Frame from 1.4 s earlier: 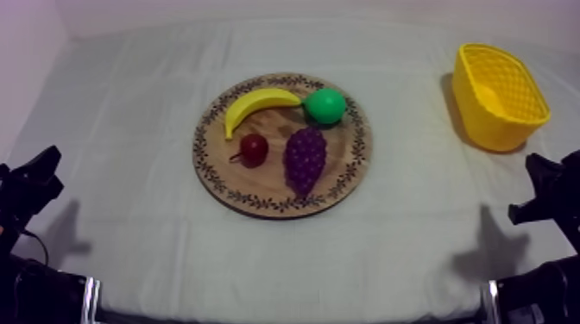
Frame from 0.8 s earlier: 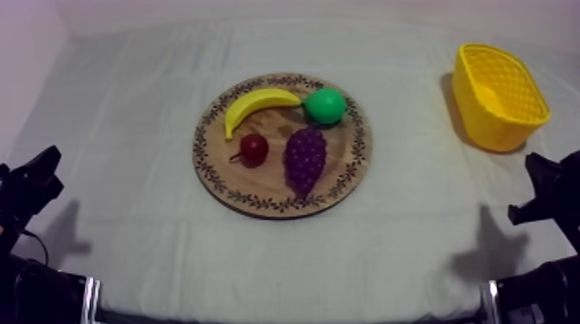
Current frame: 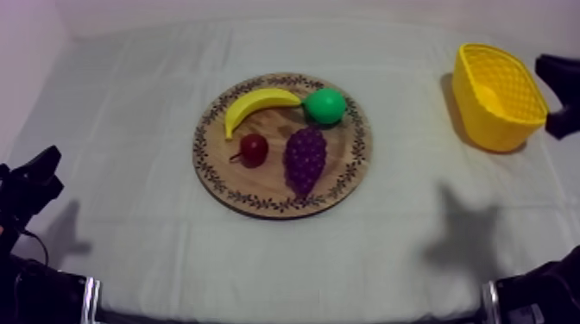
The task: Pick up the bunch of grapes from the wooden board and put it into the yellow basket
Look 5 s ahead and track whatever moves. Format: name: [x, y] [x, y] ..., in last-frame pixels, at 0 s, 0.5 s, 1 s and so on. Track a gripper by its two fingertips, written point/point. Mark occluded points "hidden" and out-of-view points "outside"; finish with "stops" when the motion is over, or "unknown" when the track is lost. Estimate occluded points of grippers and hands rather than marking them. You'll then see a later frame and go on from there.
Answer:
purple bunch of grapes: [305, 160] [305, 160] [305, 160] [305, 160] [305, 160] [305, 160] [305, 160] [305, 160] [328, 138] [351, 115] [374, 92]
robot's right gripper: [547, 67]/[547, 67] outside outside outside [326, 39]/[326, 39] [277, 58]/[347, 45] [272, 99]/[340, 80] [283, 137]/[342, 119] [281, 160]/[334, 141] [297, 146]/[334, 134] [352, 87]/[391, 78]

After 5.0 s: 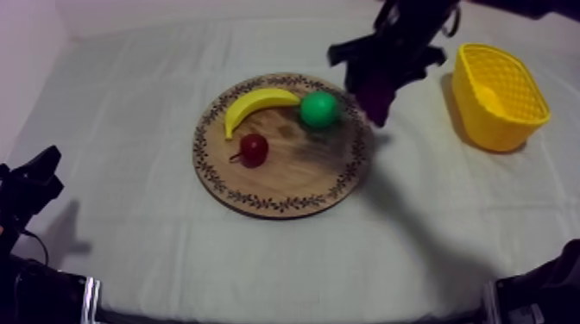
purple bunch of grapes: [374, 92] [484, 41] [503, 48] [499, 69] [496, 90] [495, 96] [496, 99] stops
robot's right gripper: [352, 87]/[391, 78] [471, 18]/[506, 17] [525, 52]/[555, 52] [492, 69]/[520, 70] [478, 76]/[515, 77] [511, 61]/[550, 62] [533, 64]/[566, 63] [543, 114]/[569, 108] [540, 161]/[550, 158] [533, 162]/[534, 162] [529, 163]/[530, 163]

